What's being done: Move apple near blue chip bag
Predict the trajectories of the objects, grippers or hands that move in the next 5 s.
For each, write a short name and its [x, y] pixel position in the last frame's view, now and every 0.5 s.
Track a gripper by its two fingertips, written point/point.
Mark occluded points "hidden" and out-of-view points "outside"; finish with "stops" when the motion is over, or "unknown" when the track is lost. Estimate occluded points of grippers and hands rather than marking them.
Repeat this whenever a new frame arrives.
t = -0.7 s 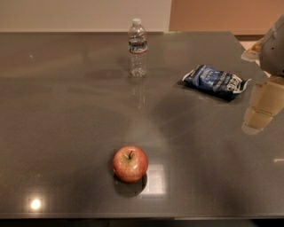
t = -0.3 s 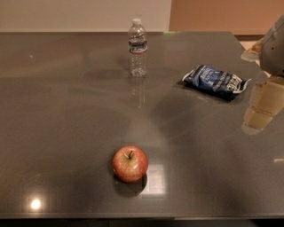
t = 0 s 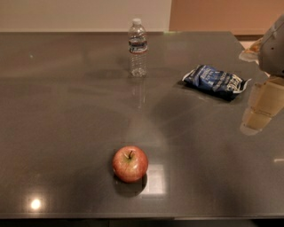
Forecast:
red apple: [130, 164] [130, 164] [130, 164] [130, 164] [130, 164] [130, 164] [134, 159] [140, 152] [162, 129] [191, 102] [207, 95]
robot gripper: [241, 58]/[247, 132] [217, 69]/[224, 145] [187, 84]/[195, 164] [158, 101]/[170, 184] [138, 118]/[154, 201] [130, 130]/[144, 203] [130, 133]/[141, 192] [135, 131]/[141, 175] [158, 110]/[160, 148] [189, 84]/[189, 120] [207, 79]/[204, 113]

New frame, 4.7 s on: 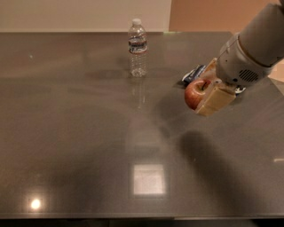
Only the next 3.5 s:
red apple: [201, 95] [210, 95] [220, 95] [226, 96] [224, 99] [222, 102] stops
robot gripper: [200, 78]/[198, 113] [210, 80]/[207, 112] [220, 81]/[217, 111] [227, 83]/[222, 111] [226, 86]/[220, 114] [225, 88]/[218, 116] [224, 87]/[217, 119] [224, 86]/[217, 121]

